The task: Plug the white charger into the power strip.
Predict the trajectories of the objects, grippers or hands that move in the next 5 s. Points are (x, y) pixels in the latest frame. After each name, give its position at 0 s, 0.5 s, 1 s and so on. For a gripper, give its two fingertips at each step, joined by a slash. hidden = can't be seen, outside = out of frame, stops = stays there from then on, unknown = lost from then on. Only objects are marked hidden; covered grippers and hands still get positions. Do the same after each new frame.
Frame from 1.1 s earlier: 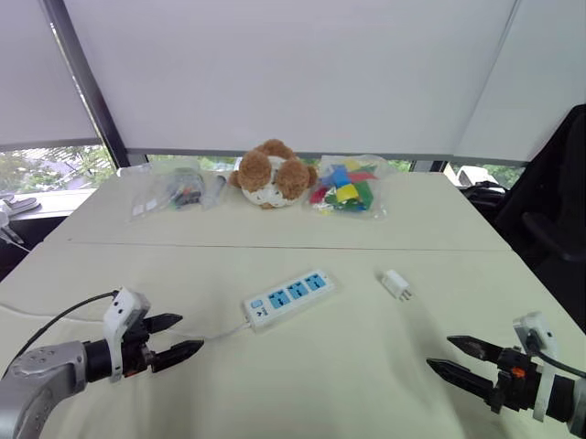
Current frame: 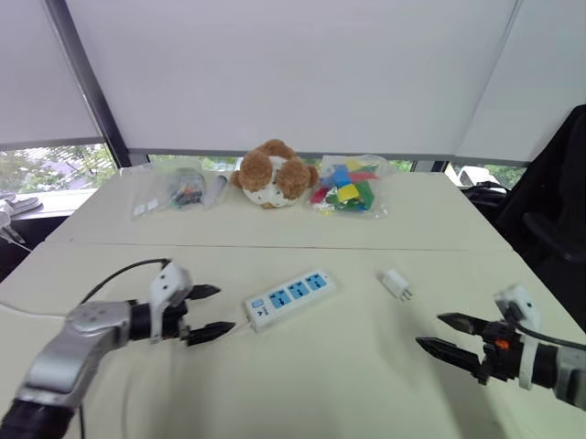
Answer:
white power strip with blue sockets: (289, 299) (290, 300) (294, 303) (310, 325) (316, 326) (312, 323) (310, 322) (309, 320) (305, 318) stops
white charger: (396, 284) (395, 284) (393, 283) (402, 283) (405, 285) (402, 285) (399, 275) (371, 242) (346, 256) (325, 294) (331, 298)
left gripper: (235, 324)/(221, 290) (272, 330)/(255, 297) (271, 327)/(258, 294) (278, 344)/(277, 306) (285, 348)/(279, 309) (284, 348)/(276, 310) (282, 346)/(275, 309) (277, 339)/(274, 303) (273, 336)/(270, 300) stops
right gripper: (416, 339)/(437, 316) (394, 335)/(414, 308) (404, 316)/(428, 293) (408, 277)/(429, 260) (396, 287)/(411, 272) (385, 286)/(402, 272) (384, 272)/(394, 263) (360, 235)/(373, 224) (340, 250)/(353, 240) (319, 294)/(326, 280) (324, 298)/(331, 284)

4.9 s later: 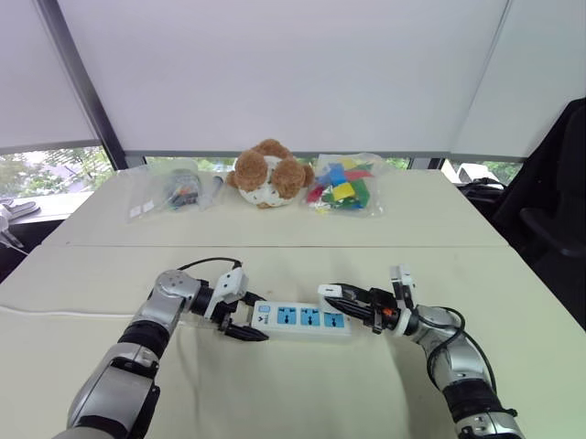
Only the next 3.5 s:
white charger: (331, 298) (331, 301) (330, 303) (330, 305) (330, 308) (331, 308) stops
right gripper: (324, 298)/(331, 284) (325, 301)/(331, 286) (325, 303)/(332, 288) (325, 306)/(332, 291) (325, 310)/(332, 294) (331, 317)/(338, 296) (340, 327)/(344, 299) (348, 337)/(351, 301)

